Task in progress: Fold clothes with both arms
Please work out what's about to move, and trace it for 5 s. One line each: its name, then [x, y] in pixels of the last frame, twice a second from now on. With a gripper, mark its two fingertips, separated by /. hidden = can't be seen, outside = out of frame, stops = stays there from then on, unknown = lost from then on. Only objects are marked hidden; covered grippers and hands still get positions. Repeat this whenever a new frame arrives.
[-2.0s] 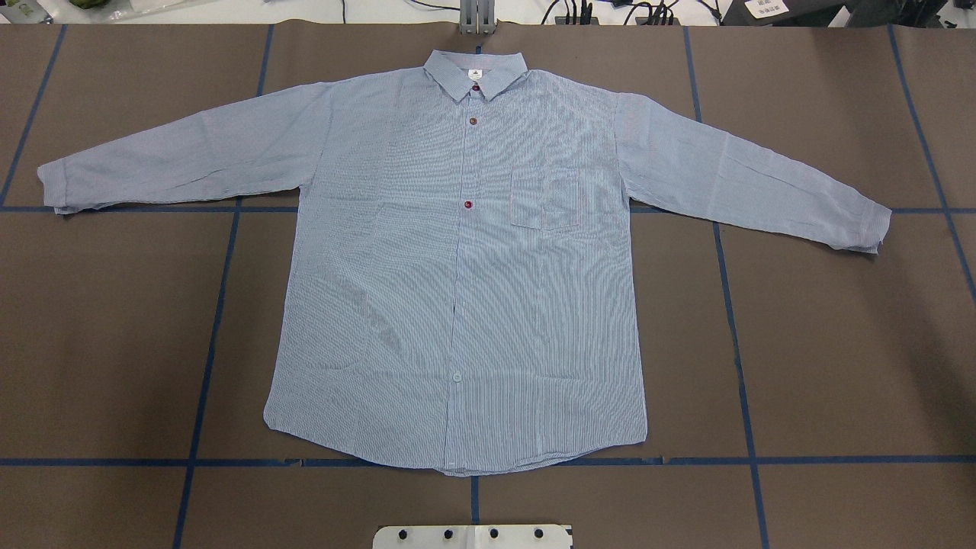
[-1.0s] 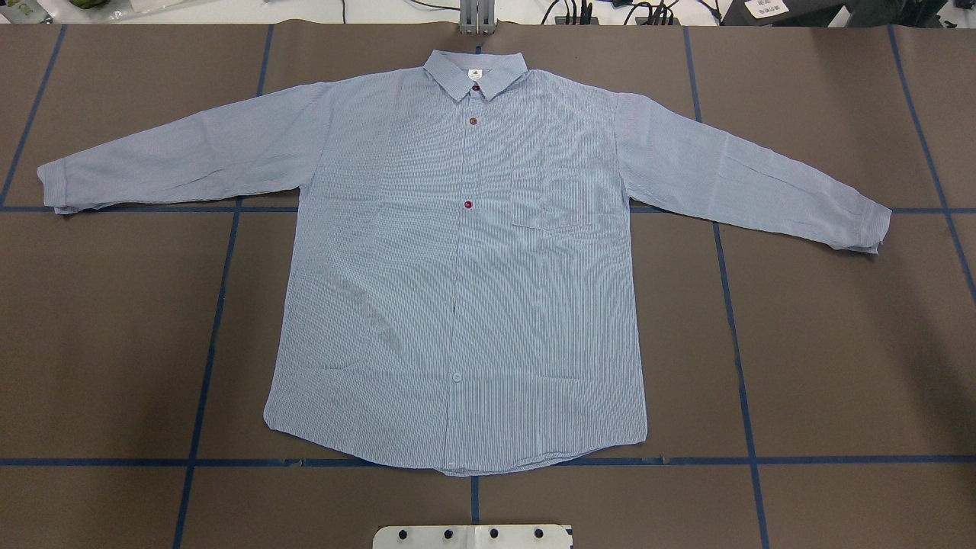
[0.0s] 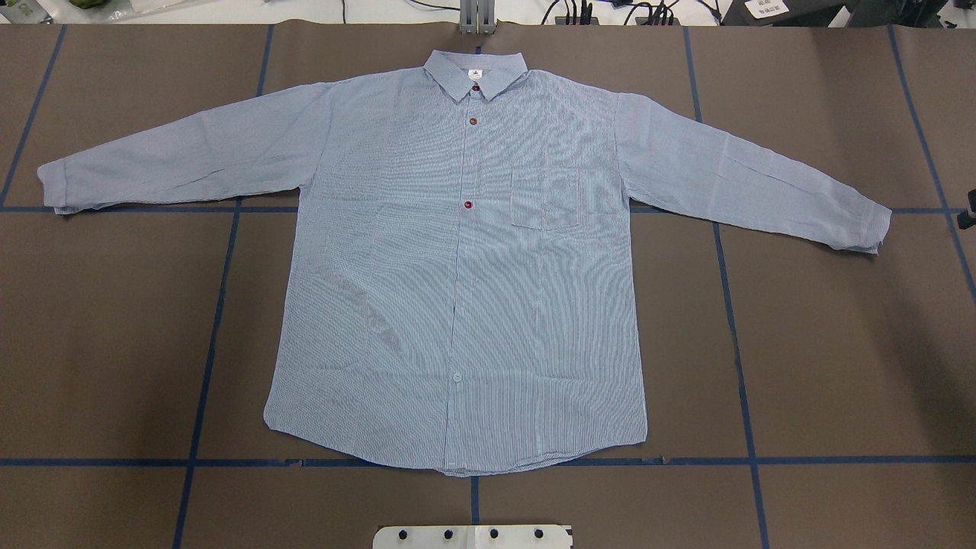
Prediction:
light blue striped shirt: [462, 255] [462, 255] [462, 255] [462, 255] [462, 255] [462, 255] [460, 255] [450, 256] [443, 258] [436, 260] [429, 262]
robot's right gripper: [960, 224]/outside [886, 222]/[938, 238] [858, 233]/[905, 249] [852, 243]/[896, 257] [859, 246]/[876, 252] [860, 244]/[875, 249] [855, 231]/[855, 231] [752, 166]/[752, 166] [556, 139]/[556, 139] [428, 121]/[428, 121] [386, 130]/[386, 130]

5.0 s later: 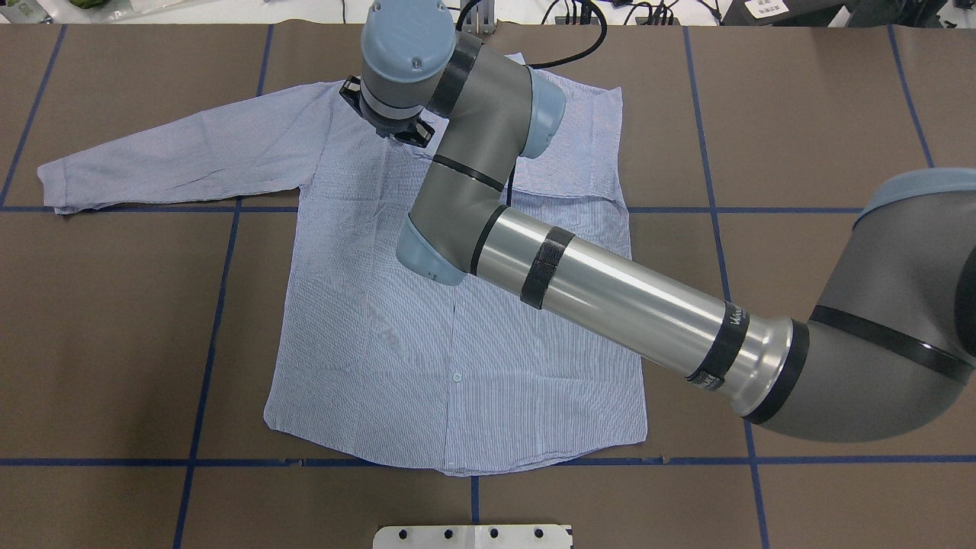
robot's left gripper: outside outside outside outside/[15, 184] outside/[39, 177] [23, 189]/[56, 188] [31, 198]/[57, 198] [36, 201]/[58, 201] [53, 199]/[56, 199] [95, 149]/[95, 149] [232, 114]/[232, 114]
robot's right gripper: [385, 132]/[385, 132] [372, 137]/[383, 144] [334, 116]/[384, 155] [398, 115]/[446, 156] [453, 121]/[500, 163] [465, 122]/[510, 163] [466, 123]/[512, 165] [468, 124]/[513, 165] [469, 125]/[515, 166] [512, 130]/[557, 172] [609, 132]/[657, 168]

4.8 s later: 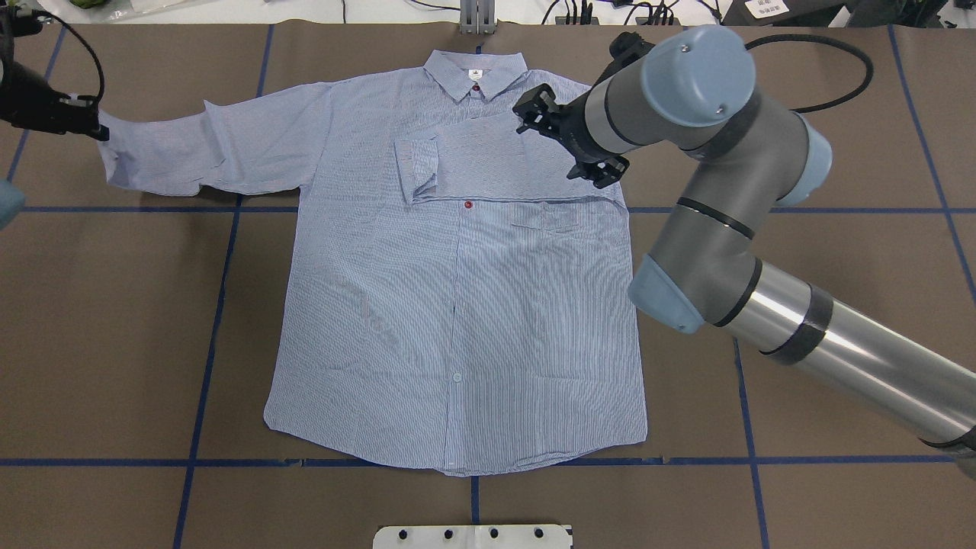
light blue striped shirt: [436, 264] [452, 270] [457, 273] stops
robot's left gripper: [151, 115]/[152, 115] [326, 125]/[326, 125] [460, 138]/[460, 137] [502, 148]/[502, 148] [529, 159]/[529, 159] [550, 170]/[551, 169] [549, 178]/[565, 163] [502, 200]/[529, 179] [411, 224]/[440, 210] [360, 232]/[389, 220] [348, 233]/[377, 222]
robot's right gripper: [561, 131]/[608, 170] [654, 139]/[704, 170] [703, 153]/[754, 180] [715, 158]/[767, 185] [736, 172]/[788, 196] [749, 181]/[803, 205] [754, 185]/[807, 209] [708, 222]/[759, 253] [655, 333]/[702, 369] [635, 415]/[681, 454] [621, 428]/[667, 466]

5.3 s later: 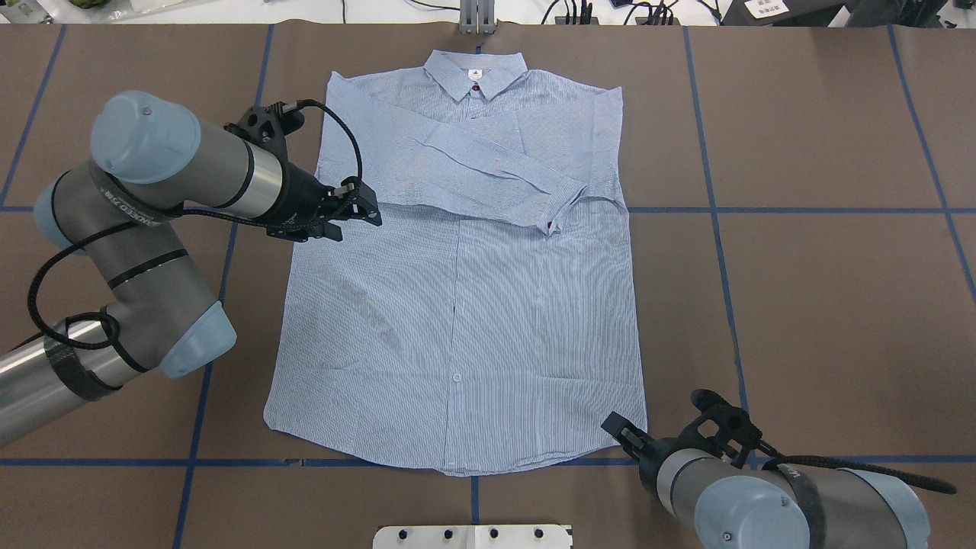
robot's right gripper: [615, 428]/[660, 465] [619, 424]/[660, 459] [621, 424]/[644, 444] [633, 432]/[633, 432] [629, 424]/[646, 438] [611, 416]/[647, 446] [617, 409]/[650, 437] [629, 419]/[639, 427] [638, 425]/[638, 425] [635, 421]/[644, 430] [621, 417]/[656, 446]

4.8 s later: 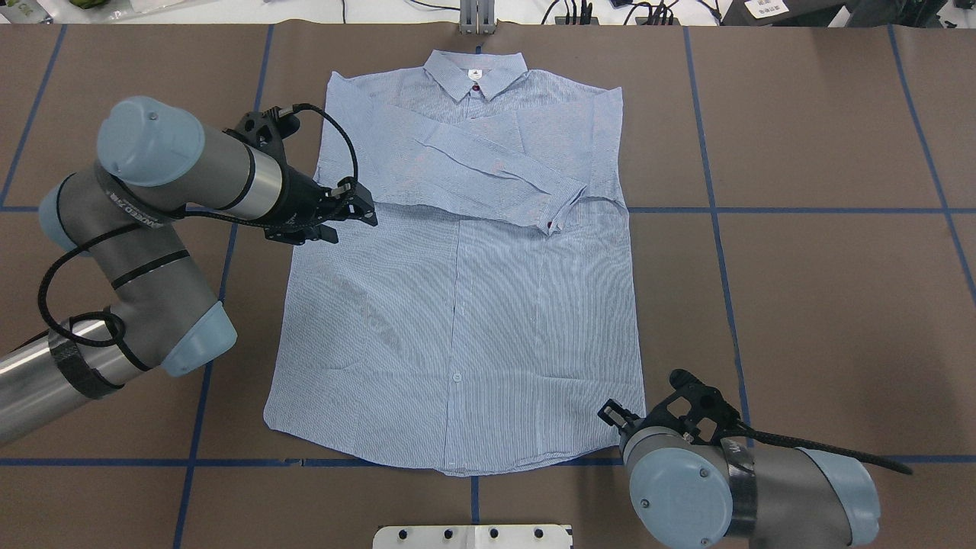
robot's left gripper: [338, 237]/[374, 221] [338, 237]/[374, 221] [338, 236]/[374, 220] [337, 237]/[375, 219] [279, 283]/[326, 261] [259, 375]/[307, 354] [254, 414]/[297, 395] [253, 416]/[288, 401] [258, 417]/[286, 404] stops
robot's right gripper: [626, 417]/[653, 440] [623, 419]/[655, 445] [629, 424]/[649, 440] [638, 434]/[638, 434] [642, 428]/[642, 429] stops

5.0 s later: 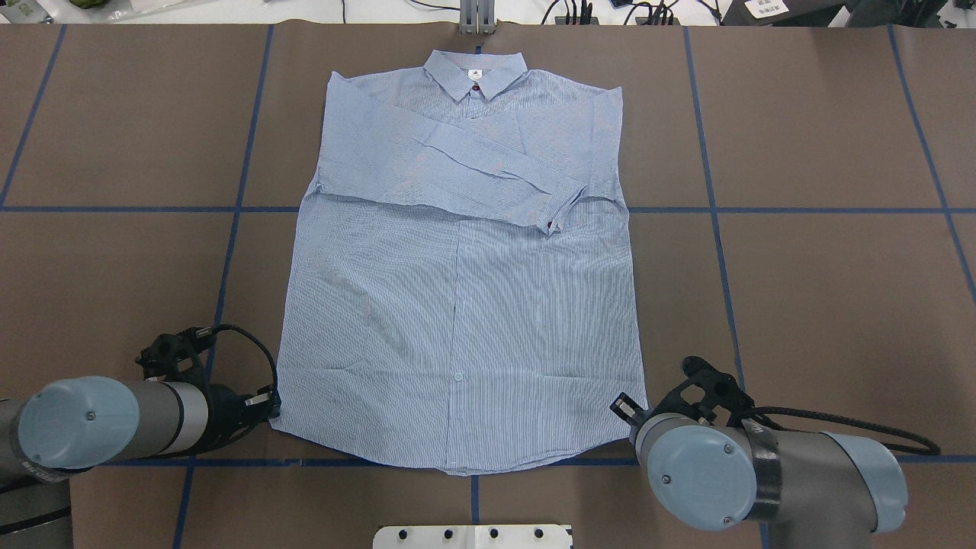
light blue striped shirt: [464, 274] [464, 274] [462, 276] [455, 291] [452, 292] [452, 290] [449, 254] [451, 209] [446, 196] stops
robot's left gripper: [266, 415]/[279, 409] [273, 412]/[273, 412] [270, 414]/[270, 414] [254, 431]/[254, 431] [260, 471]/[261, 471] [255, 413]/[255, 413] [231, 270]/[232, 270] [221, 159]/[221, 159] [227, 114]/[228, 114] [248, 103]/[248, 102] [266, 98]/[266, 98]
robot's right gripper: [645, 424]/[646, 425] [645, 424]/[645, 424] [644, 422]/[645, 422] [653, 426]/[654, 427] [673, 453]/[673, 453] [655, 381]/[655, 381] [663, 260]/[663, 260] [675, 183]/[676, 183] [661, 132]/[661, 132] [632, 113]/[632, 113] [608, 110]/[608, 110]

